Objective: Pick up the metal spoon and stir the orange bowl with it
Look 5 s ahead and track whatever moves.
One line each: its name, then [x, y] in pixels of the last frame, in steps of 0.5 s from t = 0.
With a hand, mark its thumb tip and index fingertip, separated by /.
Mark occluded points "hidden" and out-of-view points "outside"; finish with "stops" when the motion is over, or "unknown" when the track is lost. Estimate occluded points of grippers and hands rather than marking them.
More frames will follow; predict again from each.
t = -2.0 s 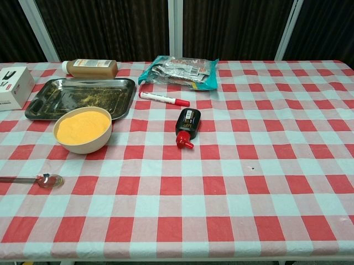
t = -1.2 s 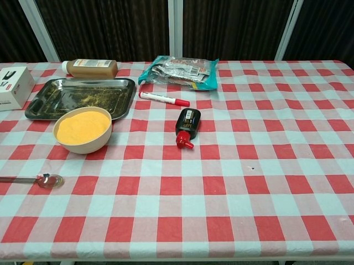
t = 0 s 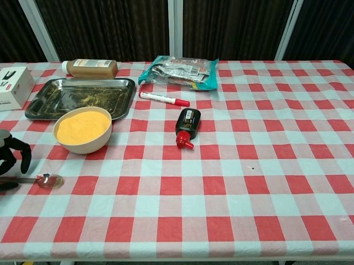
metal spoon: [31, 181] [31, 181] [25, 176] [29, 121] [57, 115] [71, 120] [71, 120] [71, 121] [72, 121] [67, 115] [60, 106]
left robot hand: [17, 184]/[24, 172] [18, 184]/[24, 176] [13, 177]/[18, 171] [19, 122]/[23, 115] [44, 115]/[49, 109] [57, 115]/[64, 110] [59, 121]/[65, 109] [61, 124]/[67, 115] [64, 121]/[69, 115] [58, 113]/[62, 108] [49, 100]/[55, 95]

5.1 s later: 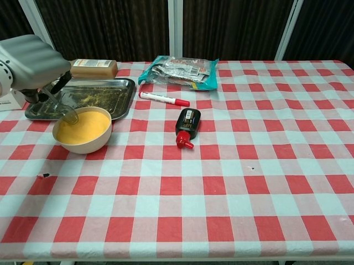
metal spoon: [59, 104] [64, 108] [70, 117] [65, 109] [69, 117] [69, 116] [64, 105] [65, 107] [61, 105] [69, 100] [68, 102]
left robot hand: [47, 98]/[53, 93] [54, 103]/[59, 98] [62, 114]/[67, 109] [55, 103]/[60, 98] [59, 114]/[64, 109] [60, 113]/[64, 108] [55, 102]/[59, 97] [54, 101]/[59, 96] [52, 98]/[57, 94] [60, 94]/[65, 89] [59, 96]/[64, 92]

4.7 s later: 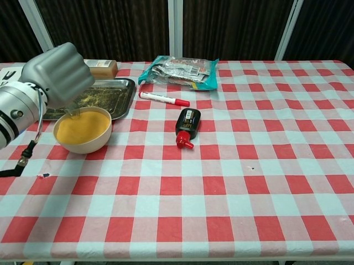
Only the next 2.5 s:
metal spoon: [66, 101] [69, 103] [64, 108] [67, 97] [67, 92] [76, 79]
left robot hand: [58, 95]/[63, 91] [60, 97]/[65, 92] [55, 102]/[61, 98] [58, 91]/[63, 86] [57, 87]/[63, 82] [69, 81]/[72, 75]

